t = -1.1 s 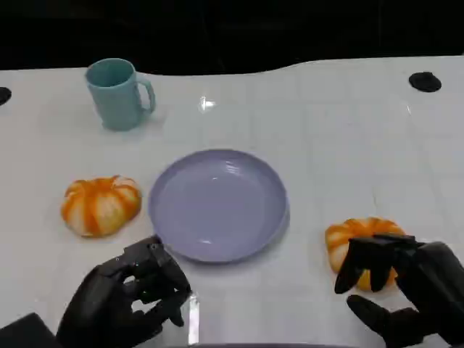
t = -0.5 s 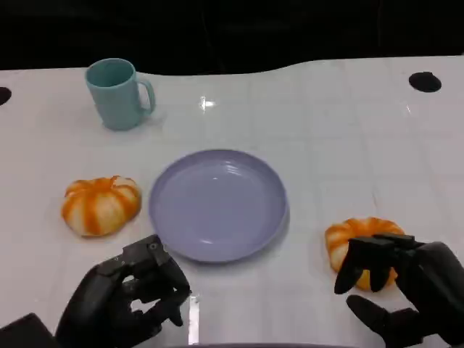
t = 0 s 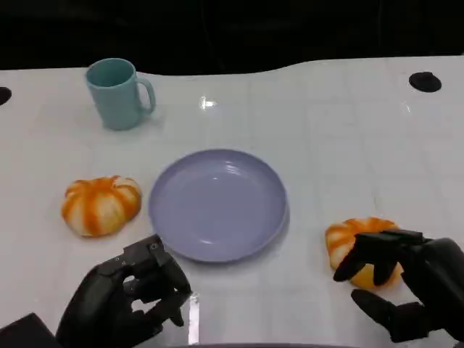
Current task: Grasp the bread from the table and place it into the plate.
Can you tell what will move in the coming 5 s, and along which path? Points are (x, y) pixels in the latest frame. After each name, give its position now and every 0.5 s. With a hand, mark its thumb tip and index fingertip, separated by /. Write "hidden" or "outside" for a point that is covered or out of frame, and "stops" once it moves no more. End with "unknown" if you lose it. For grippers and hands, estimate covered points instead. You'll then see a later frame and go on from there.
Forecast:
orange striped bread roll: (365, 253) (365, 253) (365, 253) (362, 249) (358, 243) (352, 232) (313, 204) (265, 188) (237, 196) (222, 221) (219, 222)
left robot hand: (186, 293)/(188, 289) (188, 292)/(190, 289) (191, 293)/(193, 291) (196, 292)/(197, 290) (197, 291)/(197, 289) (197, 291)/(198, 289) (199, 294)/(201, 291) (205, 299)/(207, 297) (209, 302)/(211, 299) (212, 304)/(212, 300) (213, 304)/(214, 300)
right robot hand: (354, 294)/(337, 278) (370, 286)/(340, 215) (373, 299)/(341, 215) (365, 292)/(337, 224) (355, 275)/(335, 225) (347, 266)/(332, 227) (310, 241)/(297, 204) (265, 222)/(249, 185) (243, 213)/(222, 168) (238, 212)/(210, 153) (259, 226)/(232, 156)

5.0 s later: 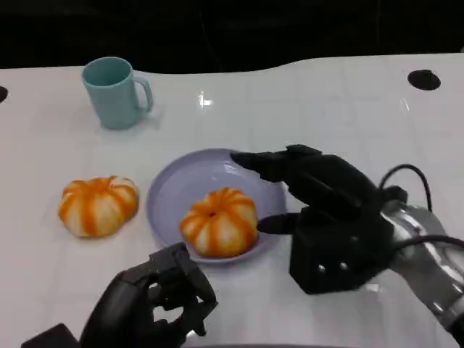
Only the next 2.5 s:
left robot hand: (213, 304)/(214, 300) (212, 301)/(213, 297) (206, 299)/(206, 296) (199, 297)/(200, 294) (193, 296)/(194, 293) (191, 296)/(193, 293)
right robot hand: (259, 226)/(232, 156) (295, 256)/(269, 211) (316, 272)/(295, 240) (336, 289)/(321, 269) (352, 302)/(341, 292) (351, 303)/(339, 293)

